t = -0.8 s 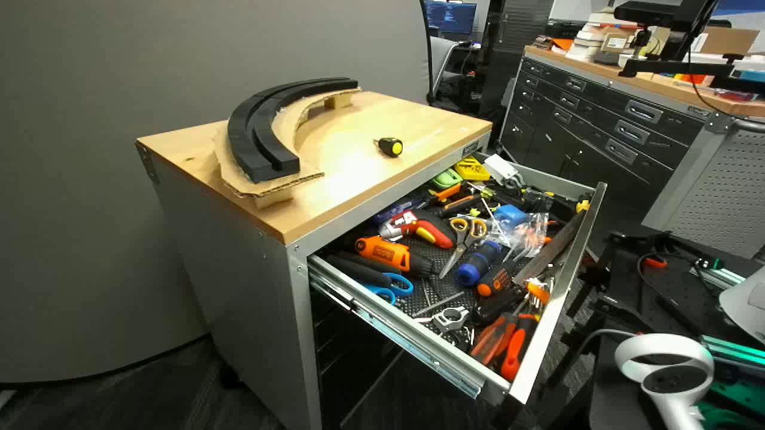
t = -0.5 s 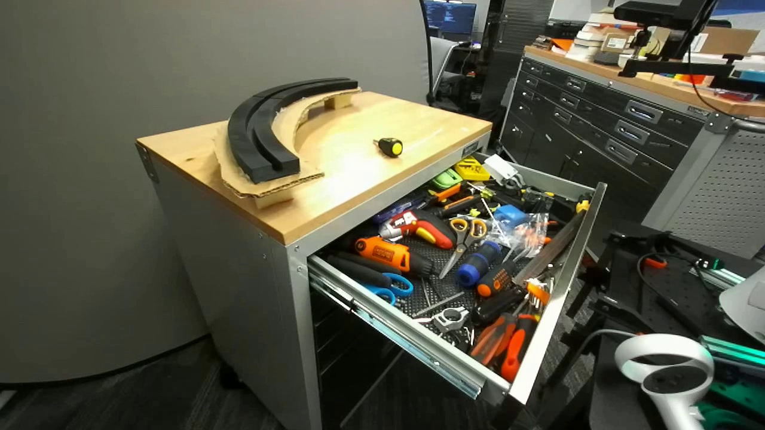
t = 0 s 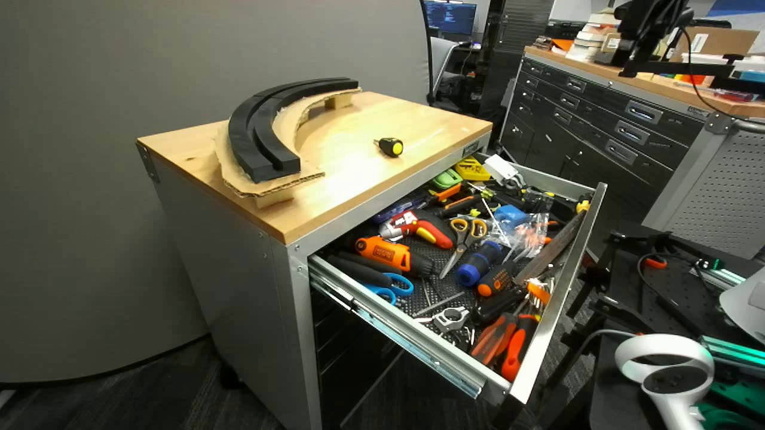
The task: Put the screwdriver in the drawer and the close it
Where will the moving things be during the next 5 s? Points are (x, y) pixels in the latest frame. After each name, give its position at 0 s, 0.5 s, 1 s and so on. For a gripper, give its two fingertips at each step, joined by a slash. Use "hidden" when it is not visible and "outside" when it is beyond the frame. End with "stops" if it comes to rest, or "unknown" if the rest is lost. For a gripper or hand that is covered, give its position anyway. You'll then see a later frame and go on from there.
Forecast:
stubby black and yellow screwdriver: (390, 146) (390, 146) (390, 146) (390, 146) (390, 146) (390, 146) (390, 146) (391, 146) (408, 146) (453, 152) (468, 188)
gripper: (636, 62)/(616, 67) (544, 92)/(514, 102) (470, 112)/(436, 124) (425, 124)/(387, 140) (400, 136)/(361, 156) (391, 131)/(353, 150) (403, 132)/(369, 154) (399, 142)/(380, 155) (403, 153)/(392, 162) (462, 150)/(452, 162) (489, 166)/(467, 190)

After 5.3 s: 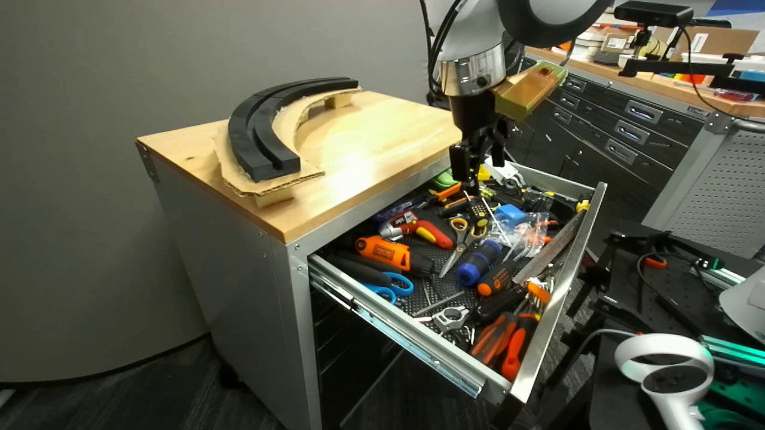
stubby black and yellow screwdriver: (477, 211) (477, 211) (477, 211) (474, 211) (471, 210) (465, 208) (433, 196) hidden hidden hidden hidden
metal tool drawer: (466, 258) (466, 258) (466, 258) (463, 257) (458, 255) (452, 252) (417, 239) (388, 228) (365, 219) (351, 214) (349, 214)
gripper: (496, 167)/(474, 194) (527, 160)/(503, 187) (580, 157)/(556, 186) (637, 184)/(612, 212) (626, 223)/(610, 240) (584, 238)/(583, 239) (536, 223)/(536, 223) (492, 214)/(492, 214) (454, 208)/(453, 208) (431, 206)/(431, 206) (432, 205)/(424, 209)

